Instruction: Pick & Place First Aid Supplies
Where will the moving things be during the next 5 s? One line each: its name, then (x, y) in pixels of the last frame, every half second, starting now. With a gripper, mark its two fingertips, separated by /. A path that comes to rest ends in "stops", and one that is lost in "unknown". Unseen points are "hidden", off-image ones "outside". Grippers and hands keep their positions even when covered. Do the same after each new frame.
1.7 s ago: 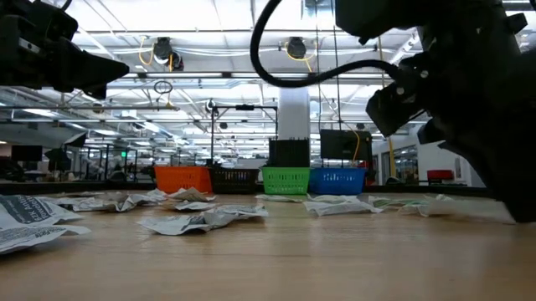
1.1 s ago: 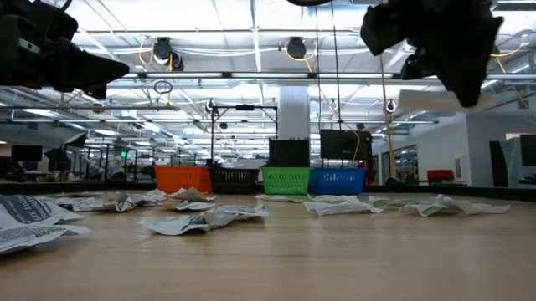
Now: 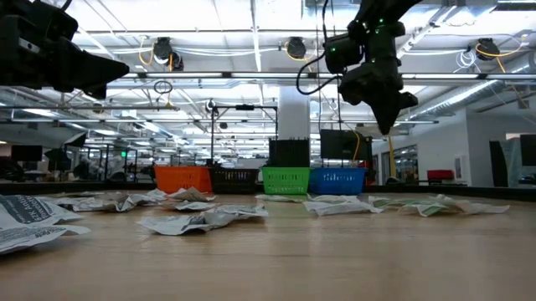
white first aid packet: (379, 130) (341, 145) (304, 160) hidden hidden hidden hidden hidden hidden hidden hidden
green and white packet: (400, 203) (400, 203) (400, 203) (400, 203) (400, 203) (400, 203) (400, 203) (400, 203) (400, 203) (399, 192) (398, 181)
robot's right gripper: (385, 129)/(385, 129) (320, 141)/(320, 141) (293, 166)/(293, 166) (288, 166)/(295, 168) (303, 139)/(309, 143) (309, 133)/(315, 136) (344, 126)/(346, 130) (410, 129)/(407, 134) (404, 158)/(398, 159) (414, 204)/(408, 199) (404, 183)/(403, 183)

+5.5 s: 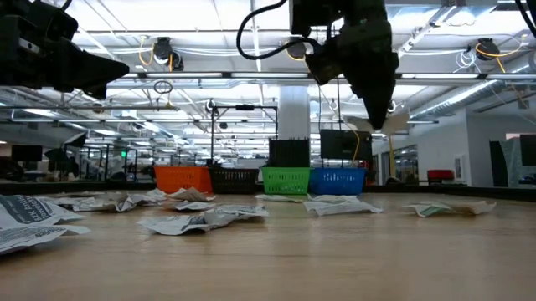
green and white packet: (377, 123) (348, 135) (341, 142) (304, 143) (287, 151) hidden hidden hidden hidden hidden hidden
robot's right gripper: (382, 126)/(382, 126) (350, 136)/(350, 136) (342, 141)/(342, 141) (307, 144)/(307, 144) (289, 151)/(289, 151) (287, 175)/(287, 175) (282, 174)/(290, 175) (302, 141)/(310, 143) (306, 130)/(310, 133) (380, 106)/(365, 114) (489, 120)/(455, 126)

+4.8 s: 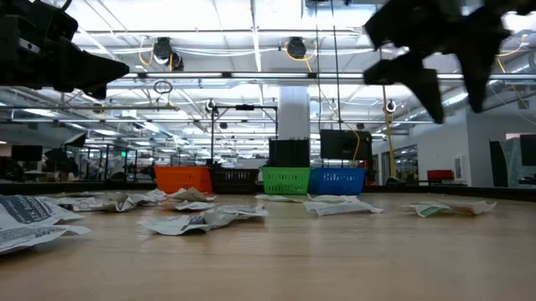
white first aid packet: (465, 207) (465, 207) (462, 202) (460, 178) (418, 110) (379, 116) (353, 127) (327, 139) (291, 146) (284, 162) hidden
robot's right gripper: (465, 108)/(435, 117) (488, 154)/(454, 156) (503, 199)/(466, 197) (481, 195)/(479, 195) (427, 114)/(427, 114) (389, 109)/(389, 109) (360, 133)/(360, 133) (337, 145)/(337, 145) (288, 149)/(288, 149) (290, 173)/(290, 173) (285, 173)/(294, 175)

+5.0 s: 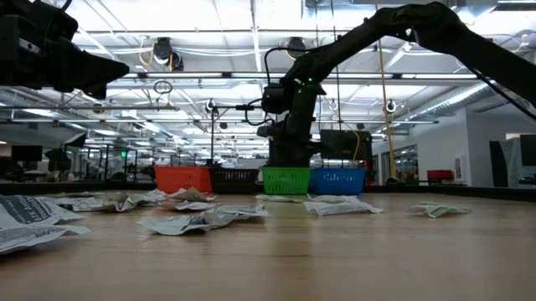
green and white packet: (440, 209) (440, 209) (440, 209) (440, 209) (440, 209) (440, 209) (449, 208) (408, 171) (385, 138) (360, 125) (329, 139)
robot's right gripper: (285, 173)/(294, 175) (299, 150)/(304, 152) (313, 148)/(309, 150) (341, 127)/(326, 131) (427, 120)/(397, 123) (461, 166)/(427, 165) (472, 206)/(449, 204) (434, 168)/(433, 168) (424, 114)/(424, 114) (373, 122)/(373, 122) (343, 143)/(343, 143)

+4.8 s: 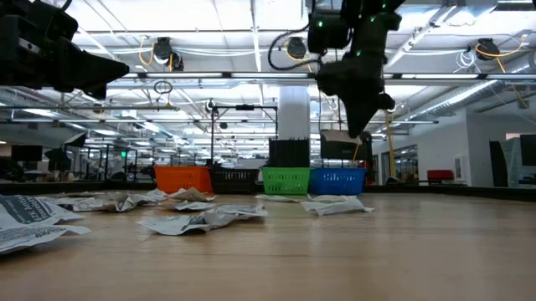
green and white packet: (343, 136) (310, 144) (283, 150) hidden hidden hidden hidden hidden hidden hidden hidden
small white packet: (344, 199) (344, 199) (344, 199) (344, 199) (344, 199) (344, 199) (344, 199) (344, 199) (345, 198) (350, 196) (342, 179)
robot's right gripper: (351, 133)/(351, 133) (312, 148)/(312, 148) (284, 152)/(284, 152) (286, 170)/(287, 170) (282, 157)/(291, 158) (298, 146)/(291, 146) (303, 148)/(292, 149) (337, 152)/(319, 153) (356, 164)/(335, 164) (356, 196)/(335, 194) (352, 196)/(351, 196)

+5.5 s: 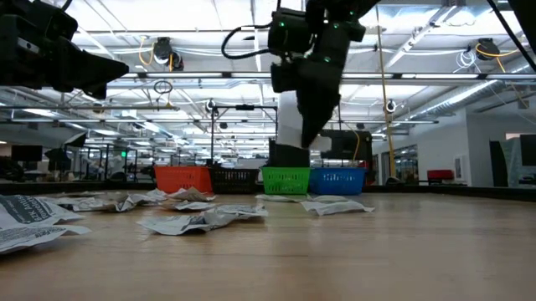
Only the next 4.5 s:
small white packet: (316, 143) (302, 139) (299, 146) (295, 153) (292, 159) hidden hidden hidden hidden hidden
robot's right gripper: (305, 147)/(305, 147) (291, 141)/(291, 141) (281, 133)/(281, 134) (281, 159)/(281, 159) (278, 167)/(282, 169) (280, 150)/(290, 155) (314, 159)/(324, 162) (311, 158)/(322, 160) (321, 161)/(332, 163) (331, 188)/(341, 190)

